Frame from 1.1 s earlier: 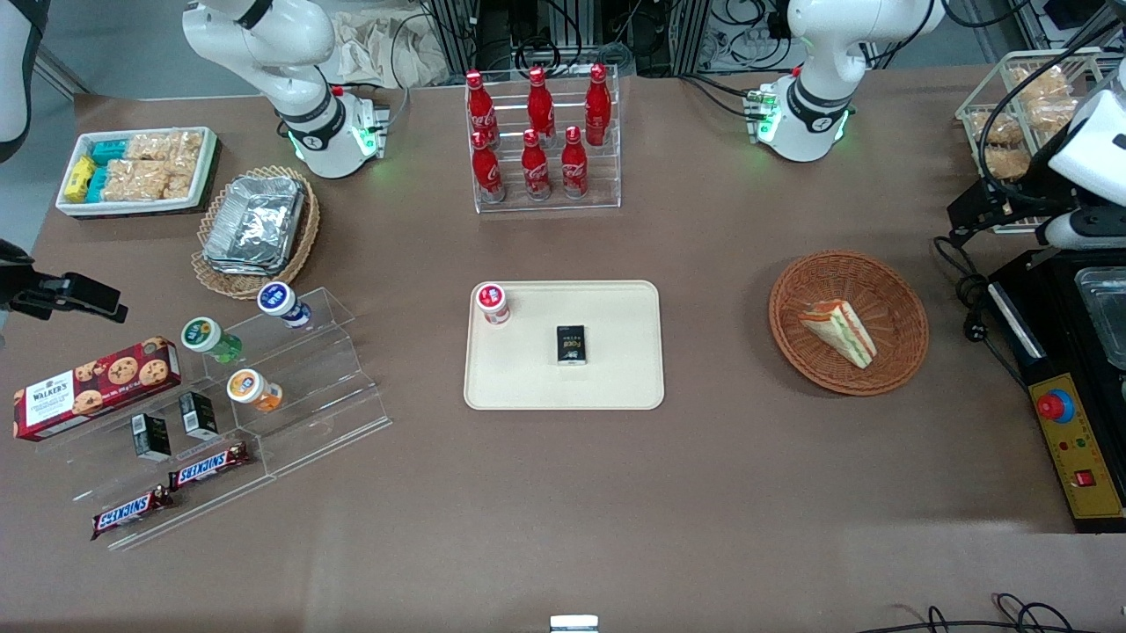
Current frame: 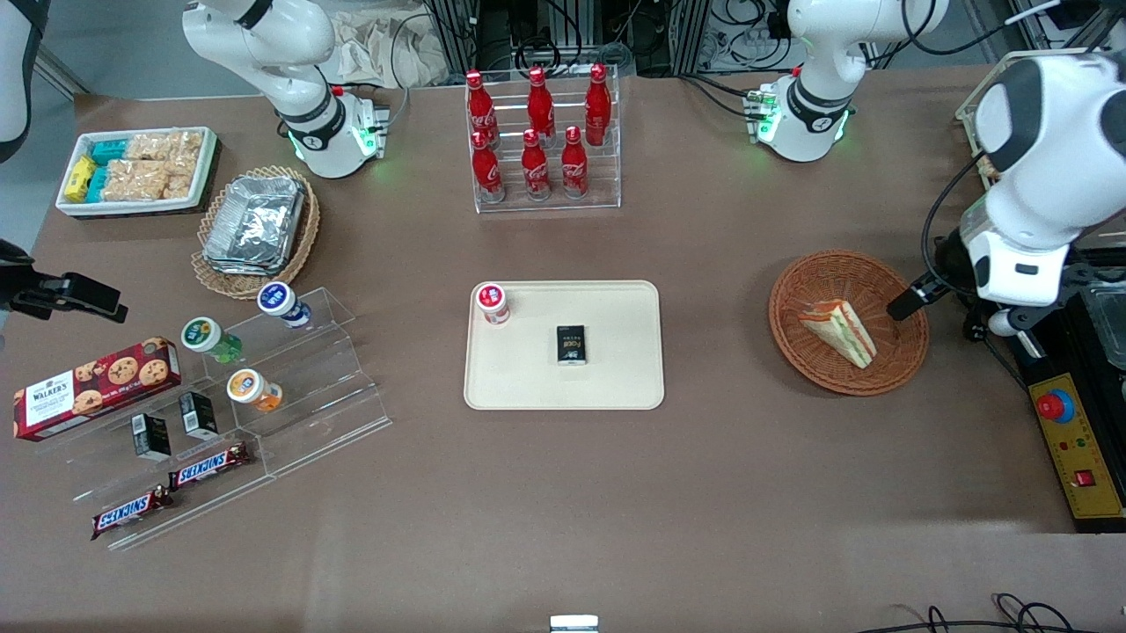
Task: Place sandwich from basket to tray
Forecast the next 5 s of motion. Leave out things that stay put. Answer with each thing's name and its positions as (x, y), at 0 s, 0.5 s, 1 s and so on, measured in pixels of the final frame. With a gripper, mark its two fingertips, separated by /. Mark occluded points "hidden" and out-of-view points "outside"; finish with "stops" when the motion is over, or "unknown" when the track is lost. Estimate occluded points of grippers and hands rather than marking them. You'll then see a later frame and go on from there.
wrapped triangular sandwich: (841, 331) (841, 331) (841, 331) (841, 331) (841, 331) (848, 333) (894, 323) (802, 329) (658, 348) (634, 352) (633, 352)
gripper: (895, 316)/(938, 283) (863, 322)/(890, 285) (853, 338)/(873, 301) (841, 342)/(861, 305) (836, 336)/(849, 313) (840, 332)/(848, 321) (894, 315)/(903, 309) (800, 305)/(812, 303) (638, 328)/(649, 327) (626, 338)/(635, 338) (626, 341)/(648, 341)

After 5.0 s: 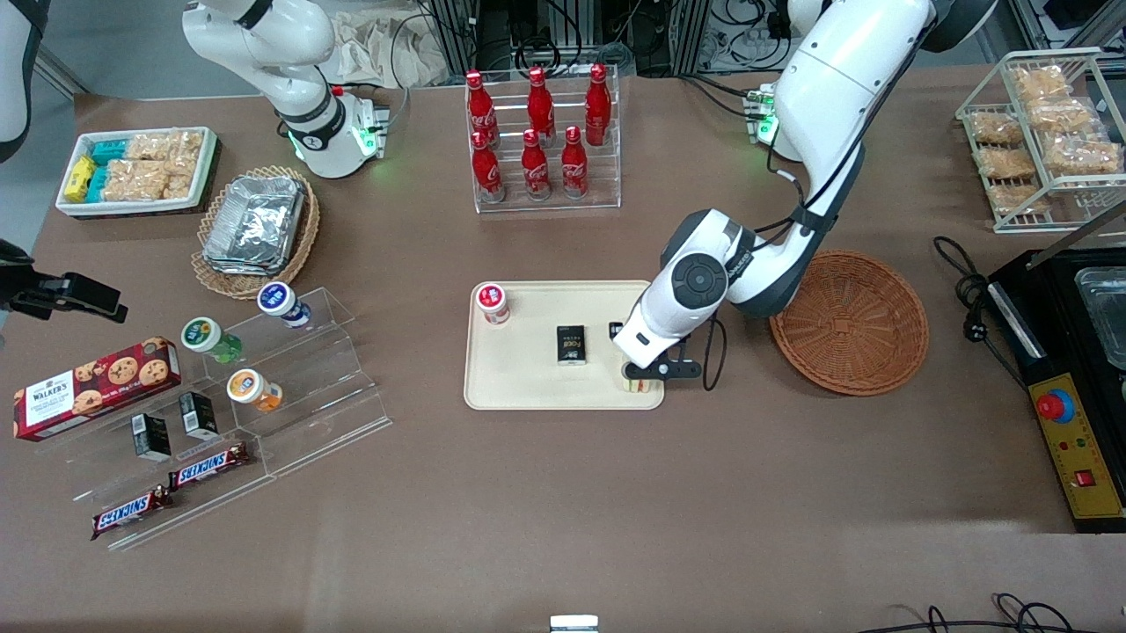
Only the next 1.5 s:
gripper: (625, 342)/(649, 342) (619, 374)/(666, 361) (732, 367)/(784, 346) (843, 286)/(908, 282)

